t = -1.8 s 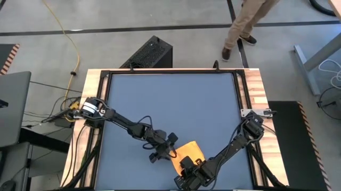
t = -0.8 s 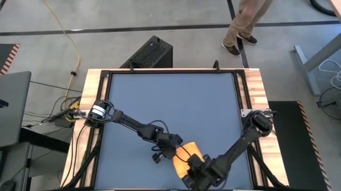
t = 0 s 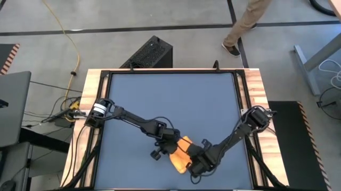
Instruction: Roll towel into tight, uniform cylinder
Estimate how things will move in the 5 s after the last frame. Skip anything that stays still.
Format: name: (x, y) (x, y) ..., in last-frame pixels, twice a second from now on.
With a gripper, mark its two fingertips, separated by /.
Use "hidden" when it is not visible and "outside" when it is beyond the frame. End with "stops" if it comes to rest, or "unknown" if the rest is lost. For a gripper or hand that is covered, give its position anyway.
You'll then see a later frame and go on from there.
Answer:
orange towel: (182, 154) (180, 146) (182, 143) (182, 143) (182, 143) (185, 146) (189, 149) (190, 149) (191, 150) (187, 152) (183, 152)
robot's left gripper: (168, 154)/(168, 155) (169, 146)/(169, 147) (167, 144)/(167, 145) (167, 143)/(167, 145) (167, 139)/(166, 142) (168, 143)/(165, 147) (177, 145)/(174, 150) (182, 143)/(177, 150) (181, 145)/(180, 147) (173, 153)/(172, 153) (169, 152)/(169, 152)
robot's right gripper: (192, 153)/(194, 151) (191, 149)/(192, 146) (178, 159)/(179, 154) (178, 160)/(179, 151) (180, 157)/(181, 155) (184, 160)/(184, 159) (187, 161)/(187, 160) (187, 162)/(187, 161) (189, 164)/(190, 163) (188, 167)/(189, 166) (187, 167)/(191, 163)

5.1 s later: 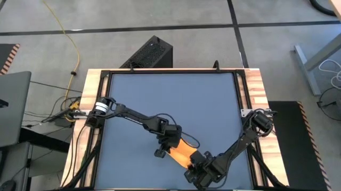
orange towel: (183, 152) (182, 150) (181, 149) (183, 151) (186, 154) (188, 157) (189, 157) (192, 156) (195, 155) stops
robot's left gripper: (169, 151)/(169, 152) (169, 147)/(169, 147) (168, 147)/(168, 147) (168, 144)/(167, 146) (164, 140)/(162, 143) (176, 150)/(174, 153) (180, 153)/(178, 156) (185, 151)/(183, 153) (187, 149)/(185, 152) stops
robot's right gripper: (188, 167)/(192, 163) (181, 170)/(184, 163) (181, 165)/(183, 158) (185, 163)/(185, 160) (188, 167)/(189, 166) (191, 169)/(192, 168) (191, 169)/(192, 168) (195, 167)/(196, 166) (198, 165)/(198, 164) (198, 164)/(198, 164) (203, 162)/(204, 162)

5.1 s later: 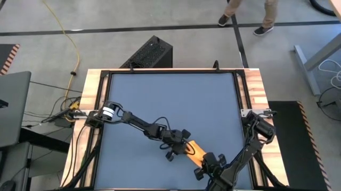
orange towel: (196, 154) (196, 154) (196, 154) (197, 154) (198, 153) (199, 153) (198, 152) (194, 151) (189, 149) stops
robot's left gripper: (188, 150)/(186, 153) (189, 147)/(187, 150) (184, 152)/(183, 154) (191, 151)/(190, 153) (192, 153)/(188, 157) (197, 150)/(192, 157) (197, 147)/(195, 150) (192, 148)/(192, 148) (182, 147)/(182, 147) (182, 147)/(181, 147) (181, 147)/(179, 149)
robot's right gripper: (203, 162)/(205, 161) (204, 162)/(208, 160) (204, 162)/(210, 159) (204, 162)/(210, 159) (204, 162)/(210, 159) (202, 163)/(208, 161) (202, 167)/(208, 165) (208, 169)/(214, 166) (190, 167)/(193, 161) (190, 161)/(193, 153) (195, 158)/(196, 157)

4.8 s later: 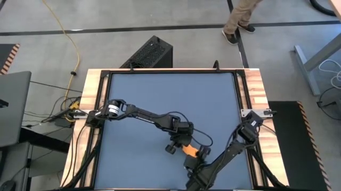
orange towel: (188, 149) (190, 151) (189, 151) (184, 148) (180, 147) (177, 146) (170, 144) (156, 139) (140, 133) stops
robot's left gripper: (181, 147)/(180, 148) (178, 144)/(175, 148) (175, 149)/(172, 152) (168, 147)/(168, 148) (177, 147)/(173, 153) (180, 143)/(176, 151) (176, 145)/(175, 146) (161, 136)/(161, 136) (145, 133)/(145, 133) (143, 130)/(143, 131) (145, 134)/(145, 134)
robot's right gripper: (194, 159)/(197, 152) (197, 160)/(197, 159) (197, 163)/(197, 162) (192, 159)/(193, 158) (184, 154)/(184, 153) (179, 152)/(179, 151) (178, 150)/(179, 149) (180, 153)/(183, 146) (185, 146)/(188, 139) (185, 134)/(188, 128) (180, 126)/(182, 120)

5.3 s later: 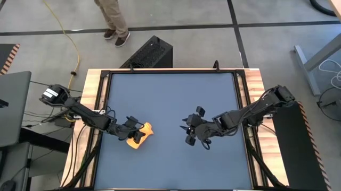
orange towel: (140, 135) (136, 124) (133, 118) (135, 126) (139, 131) (139, 133) (140, 134) (140, 135) (140, 135) (140, 136) (140, 139)
robot's left gripper: (146, 134)/(146, 134) (145, 132)/(145, 133) (137, 117)/(137, 118) (139, 126)/(139, 126) (143, 131)/(144, 133) (144, 132)/(144, 137) (143, 132)/(144, 138) (143, 132)/(143, 139) (142, 131)/(141, 140) (134, 123)/(135, 132) (134, 132)/(134, 134)

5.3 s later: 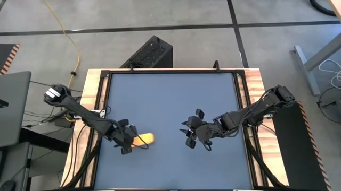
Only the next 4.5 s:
orange towel: (141, 140) (141, 141) (141, 141) (141, 141) (141, 140) (143, 137) (146, 130) (146, 126) stops
robot's left gripper: (134, 138)/(134, 139) (134, 137)/(134, 138) (142, 136)/(142, 137) (144, 138)/(143, 141) (144, 136)/(143, 144) (142, 133)/(146, 139) (144, 126)/(150, 125) (141, 123)/(147, 122) (146, 105)/(150, 110) (136, 102)/(136, 107)
robot's right gripper: (179, 130)/(181, 124) (178, 131)/(181, 125) (177, 130)/(179, 124) (177, 130)/(178, 126) (177, 130)/(178, 127) (177, 131)/(178, 128) (181, 143)/(182, 139) (181, 143)/(181, 139) (181, 121)/(182, 118) (194, 107)/(194, 107)

